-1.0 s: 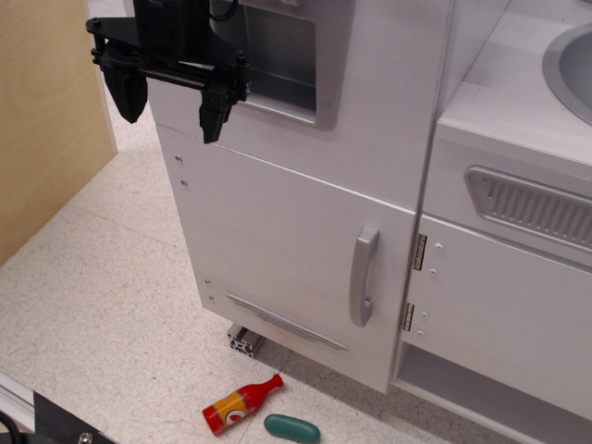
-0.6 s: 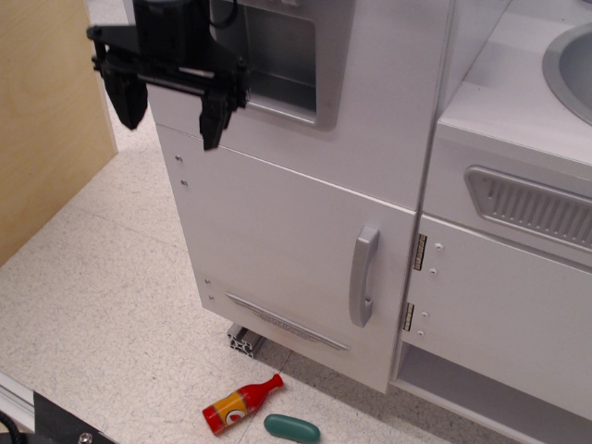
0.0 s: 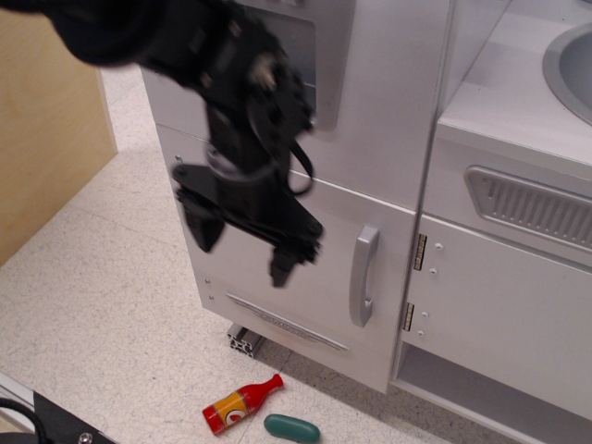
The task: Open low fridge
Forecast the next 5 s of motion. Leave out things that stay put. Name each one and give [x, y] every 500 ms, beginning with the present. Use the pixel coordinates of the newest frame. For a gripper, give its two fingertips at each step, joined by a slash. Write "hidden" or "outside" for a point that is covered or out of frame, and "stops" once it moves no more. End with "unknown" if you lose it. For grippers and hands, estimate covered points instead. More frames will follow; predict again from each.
white lower fridge door: [287, 263] [287, 263] [287, 263] [286, 263] [285, 265] [278, 273] [277, 275] [277, 275] [277, 275] [265, 283] [229, 307]
black robot gripper: [206, 252]/[278, 287] [303, 286]/[373, 321] [318, 270]/[384, 301] [313, 268]/[370, 292] [331, 290]/[356, 302] [301, 293]/[324, 306] [252, 246]/[276, 258] [302, 209]/[366, 237] [335, 214]/[402, 246] [331, 237]/[394, 271] [267, 275]/[327, 312]

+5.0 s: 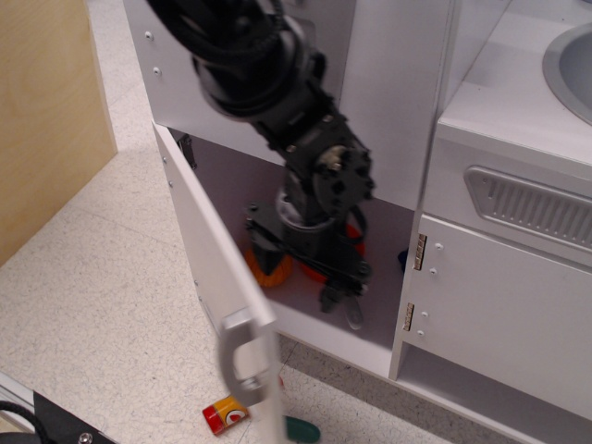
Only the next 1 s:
white lower fridge door: [229, 307] [182, 316] [151, 318]
black robot gripper: [267, 275]/[327, 312] [204, 260]/[262, 297] [151, 246]/[203, 288]

